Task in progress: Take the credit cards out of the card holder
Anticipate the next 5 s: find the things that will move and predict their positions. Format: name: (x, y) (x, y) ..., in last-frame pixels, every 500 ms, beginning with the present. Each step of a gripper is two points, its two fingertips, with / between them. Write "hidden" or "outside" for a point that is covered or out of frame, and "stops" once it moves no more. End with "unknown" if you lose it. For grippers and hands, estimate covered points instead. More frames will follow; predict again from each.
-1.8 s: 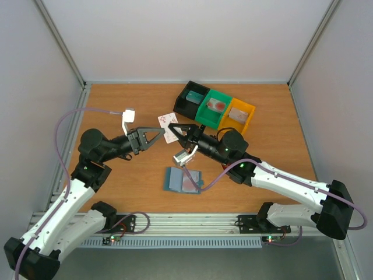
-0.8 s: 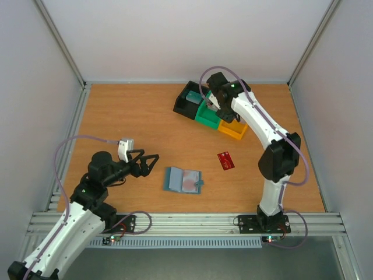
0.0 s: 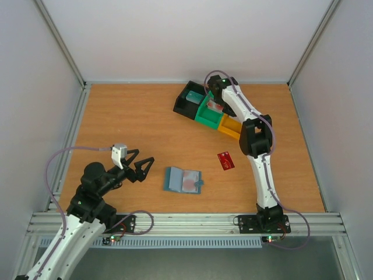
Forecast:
blue card holder: (183, 180) (183, 180) (183, 180) (183, 180) (183, 180) (183, 180) (183, 180) (183, 180) (183, 180) (184, 173) (188, 155)
white card with red circles: (190, 181) (190, 181) (190, 181) (190, 181) (190, 181) (190, 181) (190, 181) (190, 181) (190, 181) (190, 174) (196, 155)
robot's left gripper: (138, 150)/(153, 158) (137, 149)/(152, 158) (137, 149)/(152, 158) (138, 149)/(152, 159) (138, 150)/(152, 159) (138, 149)/(152, 159) (148, 153)/(160, 160) (155, 180)/(169, 177) (168, 185)/(177, 184) (174, 178)/(174, 178) (174, 157)/(174, 157)
robot's right gripper: (243, 109)/(243, 109) (244, 110)/(244, 108) (243, 112)/(244, 109) (241, 117)/(242, 109) (238, 118)/(241, 106) (235, 111)/(241, 100) (211, 126)/(221, 117) (198, 178)/(205, 173) (194, 181)/(199, 178) (199, 174)/(205, 169) (220, 132)/(243, 115)

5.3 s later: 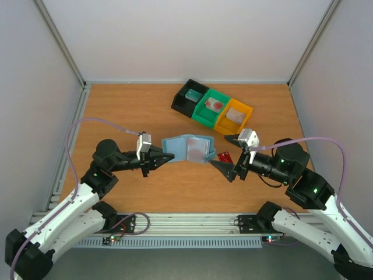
blue card holder: (188, 149) (187, 152) (187, 153) (187, 152) (187, 152) (187, 151) (187, 152) (186, 151) (186, 148) (205, 143) (199, 137)
white card with red circles: (198, 149) (196, 154) (195, 154) (187, 155) (187, 156) (196, 152) (194, 153) (193, 153) (195, 149) hidden hidden
robot's left gripper: (173, 154)/(173, 154) (173, 156)/(173, 156) (172, 158)/(172, 158) (173, 158)/(173, 158) (173, 155)/(173, 156) (173, 155)/(173, 156) (173, 156)/(173, 156) (173, 156)/(173, 156) (173, 156)/(173, 156) (164, 138)/(172, 150) (178, 154)/(180, 163)
robot's right gripper: (211, 163)/(223, 135) (207, 158)/(212, 139) (207, 156)/(210, 143) (197, 159)/(200, 144) (196, 172)/(197, 149) (198, 164)/(202, 145) (205, 160)/(211, 140) (204, 159)/(210, 137) (197, 154)/(199, 144) (218, 134)/(219, 133) (205, 140)/(206, 139)

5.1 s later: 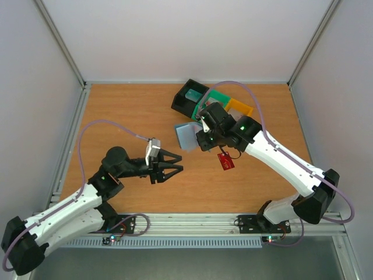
blue card holder: (193, 136) (175, 139) (183, 152) (177, 155) (176, 156) (176, 156) (180, 154) (190, 148) (189, 157) (183, 170) (180, 177)
white card with red circles: hidden (183, 139) (190, 154) (185, 157) (183, 158) (183, 159) (180, 157) (176, 154) (174, 151) (173, 147) (172, 146)
robot's left gripper: (181, 157)/(183, 167) (182, 153)/(185, 161) (172, 147)/(175, 154) (177, 159)/(177, 164) (176, 163)/(176, 163) (175, 160)/(175, 160) (174, 161)/(174, 161) (170, 158)/(170, 158) (168, 155)/(168, 155) (167, 151)/(167, 151) (167, 151)/(167, 151)
robot's right gripper: (200, 139)/(201, 138) (183, 143)/(184, 142) (190, 158)/(191, 157) (185, 160)/(185, 159) (184, 163)/(184, 161) (190, 166)/(190, 159) (195, 160)/(195, 159) (209, 151)/(209, 150) (187, 170)/(187, 170) (188, 177)/(199, 172) (190, 172)/(191, 146)

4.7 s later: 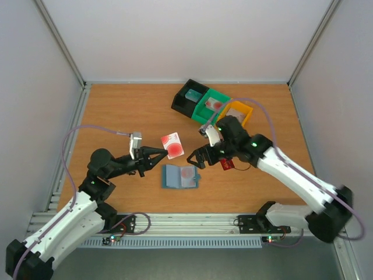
white card with red circles: (173, 146) (172, 145) (172, 146) (178, 164) (181, 182) (174, 168) (159, 134) (151, 132) (151, 132) (150, 131) (164, 123)
robot's left gripper: (166, 150)/(166, 150) (166, 151)/(166, 151) (165, 150)/(165, 150) (166, 152)/(167, 172) (169, 173)/(168, 182) (170, 174)/(170, 174) (153, 135)/(153, 135) (145, 135)/(145, 135) (145, 134)/(145, 134) (145, 134)/(145, 134) (140, 145)/(145, 133)
robot's right gripper: (190, 165)/(200, 149) (185, 168)/(186, 145) (177, 149)/(177, 147) (186, 163)/(186, 163) (182, 181)/(182, 181) (183, 178)/(181, 172) (174, 155)/(173, 141) (147, 144)/(145, 141) (153, 136)/(152, 135) (150, 134)/(150, 134) (162, 126)/(162, 126)

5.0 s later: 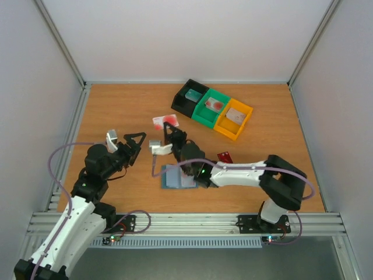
white card with red circles: (166, 122) hidden hidden hidden hidden hidden hidden (213, 104) stops
robot's left gripper: (139, 146)/(144, 134) (115, 144)/(130, 137) (106, 144)/(126, 140) (107, 144)/(126, 141) (106, 144)/(126, 140) (107, 143)/(126, 140) (109, 143)/(128, 141) (122, 141)/(138, 142) (148, 170)/(161, 164) (159, 172)/(172, 168) (169, 172)/(174, 171)
robot's right gripper: (165, 123)/(165, 123) (215, 93)/(215, 93) (213, 97)/(213, 97) (215, 98)/(215, 98) (214, 96)/(214, 96) (214, 100)/(213, 98) (214, 105)/(213, 90) (211, 91)/(217, 70) (202, 143)/(210, 136) (189, 174)/(194, 171) (187, 177)/(192, 174)

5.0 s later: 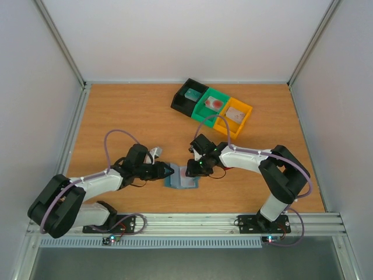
blue card holder: (181, 176) (181, 176) (182, 166) (185, 155) (184, 154) (183, 153) (183, 150) (196, 142) (180, 144) (175, 148) (172, 151)
robot's left gripper: (170, 172)/(174, 171) (171, 172)/(171, 172) (171, 164)/(171, 164) (170, 154)/(170, 154) (169, 153)/(169, 153) (169, 154)/(169, 154) (168, 151)/(168, 151) (163, 144)/(169, 153) (158, 143)/(171, 153) (163, 144)/(173, 155) (170, 153)/(170, 153)
robot's right gripper: (186, 177)/(192, 174) (178, 176)/(183, 173) (171, 159)/(176, 153) (206, 150)/(215, 136) (205, 157)/(210, 144) (200, 155)/(203, 145) (188, 152)/(188, 151) (202, 142)/(203, 141) (185, 146)/(186, 145) (172, 151)/(173, 150) (180, 159)/(182, 153)

